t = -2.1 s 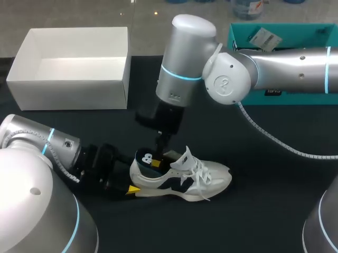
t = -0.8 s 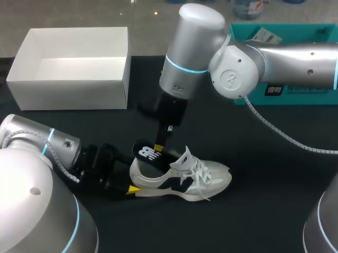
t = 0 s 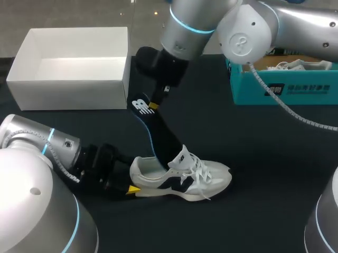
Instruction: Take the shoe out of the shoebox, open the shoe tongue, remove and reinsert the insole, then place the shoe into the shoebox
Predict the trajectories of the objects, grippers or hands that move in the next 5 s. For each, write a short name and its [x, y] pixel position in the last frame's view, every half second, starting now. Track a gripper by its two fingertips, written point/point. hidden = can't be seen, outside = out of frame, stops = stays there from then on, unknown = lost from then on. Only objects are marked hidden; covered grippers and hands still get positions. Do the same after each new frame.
black insole: [161, 135] [158, 112] [161, 99] [161, 98] [160, 98] [159, 95] [162, 91] [169, 91] [169, 91] [168, 86] [180, 79]
robot's right gripper: [152, 106]/[152, 106] [147, 83]/[147, 83] [146, 79]/[147, 79] [146, 79]/[147, 79] [146, 79]/[146, 79] [142, 72]/[142, 71] [151, 67]/[151, 67] [157, 67]/[158, 67] [157, 67]/[158, 67] [158, 59]/[158, 59] [175, 50]/[175, 50]

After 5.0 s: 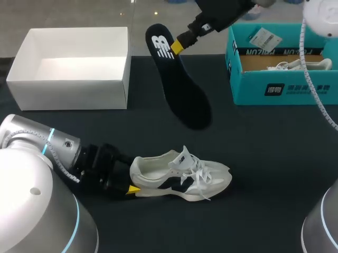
black insole: [180, 79] [191, 72] [192, 66] [198, 59] stops
robot's left gripper: [143, 171]/[139, 190] [143, 171]/[139, 190] [143, 171]/[139, 190] [143, 171]/[139, 190] [143, 171]/[139, 191] [139, 167]/[135, 192] [128, 154]/[122, 180] [122, 149]/[112, 174] [117, 145]/[108, 171] [120, 143]/[111, 169] [120, 143]/[111, 169]
robot's right gripper: [175, 50]/[175, 50] [191, 43]/[191, 43] [195, 39]/[195, 38] [202, 32]/[202, 32] stops

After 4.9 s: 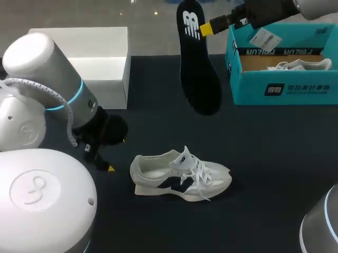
white sneaker: [181, 177] [181, 177] [181, 177] [181, 177] [181, 177] [181, 176] [181, 176] [180, 176] [180, 177] [173, 179] [164, 183]
black insole: [199, 59] [199, 59] [199, 59] [199, 59] [199, 59] [199, 59] [200, 58] [207, 52] [214, 47] stops
robot's left gripper: [120, 143]/[111, 169] [121, 141]/[111, 167] [137, 141]/[128, 167] [159, 143]/[152, 169] [163, 145]/[158, 168] [160, 157]/[159, 162] [161, 158]/[161, 159] [162, 155]/[162, 156] [163, 152]/[162, 153] [166, 150]/[164, 151] [165, 150]/[164, 151]
robot's right gripper: [202, 32]/[203, 31] [202, 32]/[203, 31] [202, 32]/[203, 31] [202, 32]/[203, 31] [202, 32]/[203, 31] [202, 32]/[203, 31] [202, 32]/[203, 31] [212, 21]/[212, 21] [220, 18]/[220, 18] stops

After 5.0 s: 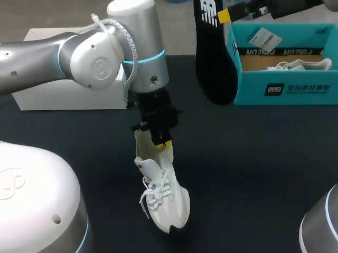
white sneaker: [164, 183] [165, 191] [167, 196] [169, 201] [172, 203] [174, 201] stops
black insole: [214, 47] [221, 41] [230, 40] [232, 41] stops
robot's left gripper: [165, 150]/[164, 151] [169, 158]/[167, 158] [173, 164]/[171, 164] [177, 169]/[176, 169] [181, 173]/[179, 173] [202, 161]/[180, 168] [191, 133]/[168, 152] [163, 118]/[146, 144] [147, 108]/[139, 139] [147, 103]/[146, 135] [160, 101]/[158, 133]
robot's right gripper: [220, 18]/[220, 18] [227, 12]/[227, 12] [239, 10]/[239, 10] stops

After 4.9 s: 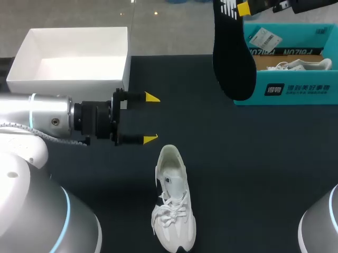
black insole: [232, 41] [232, 41] [232, 41] [232, 41] [232, 41] [232, 44] [231, 50] [220, 69] [205, 82] [195, 91] [192, 95]
robot's left gripper: [159, 102]/[157, 134] [160, 100]/[158, 132] [162, 99]/[161, 129] [162, 99]/[164, 127] [170, 89]/[170, 116] [169, 87]/[169, 114] [169, 87]/[169, 114] [169, 87]/[169, 114] [169, 86]/[169, 113] [171, 86]/[172, 110] [170, 90]/[172, 111]
robot's right gripper: [239, 11]/[240, 11] [239, 11]/[240, 11] [239, 11]/[240, 11] [240, 11]/[240, 11] [240, 11]/[240, 11] [240, 11]/[240, 11] [240, 15]/[240, 15] [229, 39]/[230, 39] [211, 50]/[211, 50] [200, 63]/[200, 63] [199, 69]/[199, 70]

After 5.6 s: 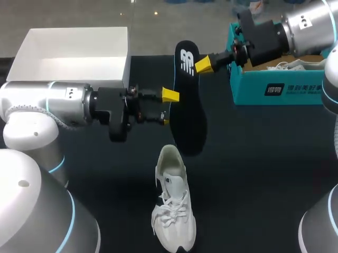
black insole: [188, 100] [187, 101] [184, 106] [180, 110] [177, 112] [176, 114] [176, 115] [176, 116] [175, 119] [173, 122] [171, 125]
robot's left gripper: [179, 98]/[179, 116] [179, 104]/[179, 109] [177, 107]/[177, 108] [172, 108]/[172, 109] [171, 109]/[171, 110] [168, 111]/[168, 112] [170, 112]/[169, 113] [170, 112]/[169, 113] [167, 112]/[167, 113] [167, 115]/[167, 117] [163, 118]/[163, 120]
robot's right gripper: [196, 69]/[196, 69] [194, 70]/[194, 70] [193, 69]/[196, 71] [197, 63]/[210, 63] [192, 63]/[208, 58] [192, 68]/[209, 63] [183, 77]/[204, 68] [179, 84]/[203, 70] [175, 84]/[198, 67] stops

